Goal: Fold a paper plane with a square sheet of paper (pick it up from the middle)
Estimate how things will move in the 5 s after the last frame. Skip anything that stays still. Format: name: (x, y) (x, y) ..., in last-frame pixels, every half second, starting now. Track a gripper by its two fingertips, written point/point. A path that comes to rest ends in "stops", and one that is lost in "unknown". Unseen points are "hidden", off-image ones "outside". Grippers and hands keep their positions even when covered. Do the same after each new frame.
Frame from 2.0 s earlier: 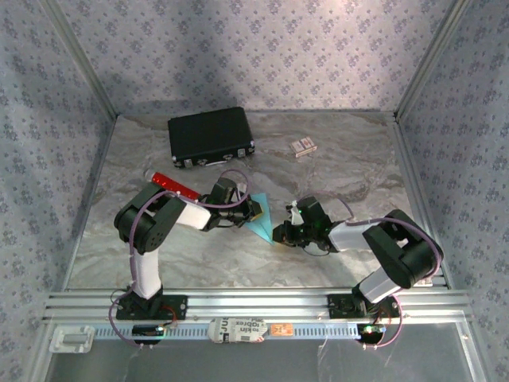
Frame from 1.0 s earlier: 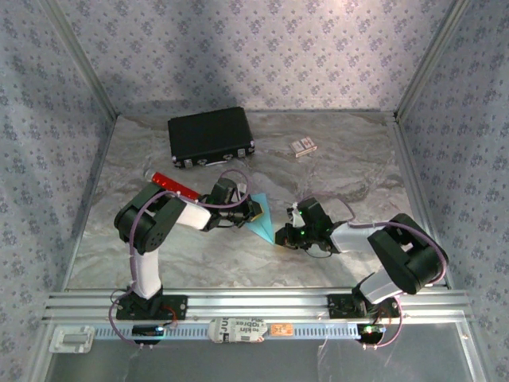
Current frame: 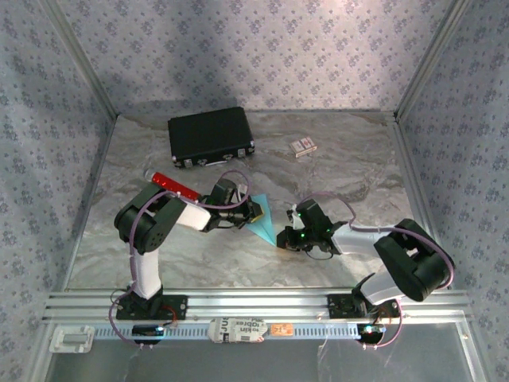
robot's right gripper: (277, 244)/(277, 244) (280, 248)/(281, 248) (273, 231)/(274, 231) (262, 226)/(263, 226) (264, 232)/(265, 232) (269, 238)/(270, 238) (278, 247)/(278, 248) (267, 226)/(268, 226) stops

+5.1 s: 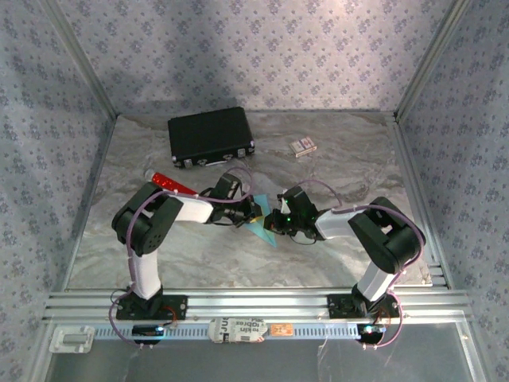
robot's left gripper: (262, 215)/(262, 215) (257, 207)/(257, 207) (246, 195)/(246, 195) (239, 190)/(240, 190) (261, 208)/(261, 208) (258, 213)/(258, 213) stops
robot's right gripper: (264, 226)/(264, 226) (264, 226)/(264, 226) (264, 226)/(264, 226) (266, 231)/(267, 231) (267, 232)/(268, 232) (265, 228)/(265, 228) (259, 225)/(259, 225) (266, 235)/(267, 235) (272, 240)/(272, 240) (270, 242)/(271, 242) (279, 255)/(280, 255)

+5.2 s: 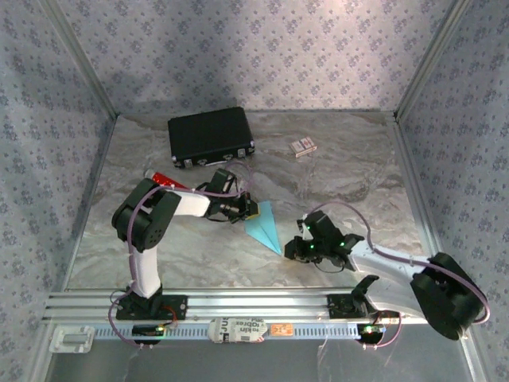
light blue folded paper: (262, 225) (261, 224) (260, 224) (259, 223) (259, 223) (259, 223) (267, 216) (274, 210) (282, 203) (294, 192) (297, 199)
robot's left gripper: (259, 214)/(259, 214) (256, 212)/(256, 212) (256, 212)/(256, 212) (256, 212)/(256, 212) (256, 212)/(256, 212) (256, 212)/(256, 212) (255, 212)/(255, 211) (252, 204)/(257, 199) (247, 201)/(254, 197) (231, 184)/(240, 180) (221, 188)/(231, 183)
robot's right gripper: (284, 253)/(286, 254) (282, 248)/(290, 251) (275, 243)/(282, 247) (275, 244)/(282, 248) (274, 243)/(279, 246) (273, 239)/(278, 242) (275, 240)/(276, 240) (280, 235)/(281, 236) (296, 222)/(297, 222) (307, 216)/(308, 216) (313, 219)/(314, 219)

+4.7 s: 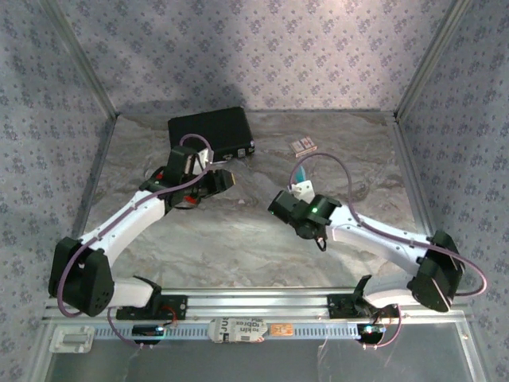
light blue folded paper: (300, 188) (295, 206) (291, 211) (287, 215) (282, 219) (274, 220) (267, 219) stops
robot's left gripper: (224, 186)/(233, 181) (221, 187)/(230, 183) (220, 189)/(229, 184) (230, 197)/(236, 193) (235, 200)/(240, 196) (244, 205)/(246, 203) (258, 206)/(259, 205) (259, 211)/(259, 210) (259, 212)/(259, 212) stops
robot's right gripper: (312, 214)/(313, 213) (305, 226)/(306, 225) (277, 237)/(284, 234) (286, 229)/(288, 229) (281, 232)/(282, 232) (268, 232)/(270, 233) (257, 230)/(258, 231) (256, 229)/(258, 231) (279, 218)/(285, 222) (280, 223)/(287, 227) (279, 210)/(286, 214)

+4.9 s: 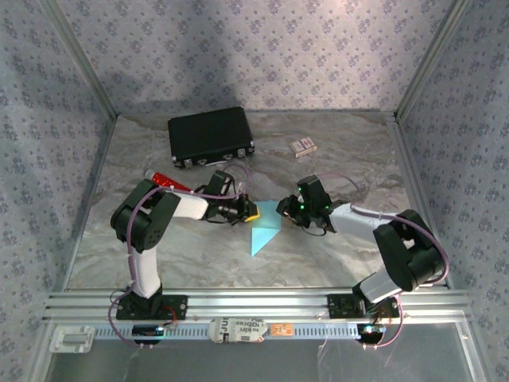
robot's left gripper: (259, 215)/(259, 215) (259, 215)/(259, 215) (259, 216)/(259, 216) (259, 216)/(259, 216) (259, 216)/(259, 216) (259, 216)/(259, 216) (258, 216)/(259, 216) (258, 216)/(259, 216) (258, 216)/(258, 216) (252, 214)/(259, 210) (262, 229)/(271, 233)
robot's right gripper: (278, 210)/(285, 214) (277, 212)/(283, 216) (273, 213)/(279, 216) (272, 217)/(278, 221) (270, 216)/(274, 220) (268, 213)/(273, 216) (271, 215)/(275, 218) (270, 216)/(274, 219) (270, 218)/(272, 219) (275, 215)/(276, 216) (280, 209)/(280, 210)

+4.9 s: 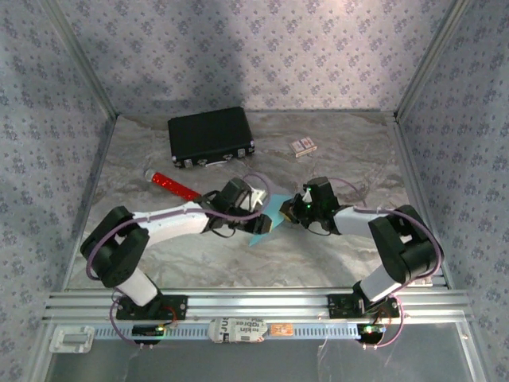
robot's left gripper: (262, 224)/(270, 226) (259, 235)/(269, 242) (259, 233)/(266, 239) (259, 232)/(263, 235) (260, 232)/(262, 234) (259, 230)/(262, 233) (260, 230)/(261, 231) (260, 230)/(261, 231) (264, 233)/(264, 233) (271, 232)/(271, 232) (271, 234)/(271, 234)
robot's right gripper: (280, 210)/(280, 211) (280, 208)/(280, 209) (280, 207)/(280, 208) (280, 206)/(280, 207) (280, 206)/(281, 207) (280, 207)/(281, 207) (280, 207)/(281, 208) (280, 207)/(281, 208) (284, 206)/(290, 212) (291, 205)/(299, 212) (292, 209)/(299, 216)

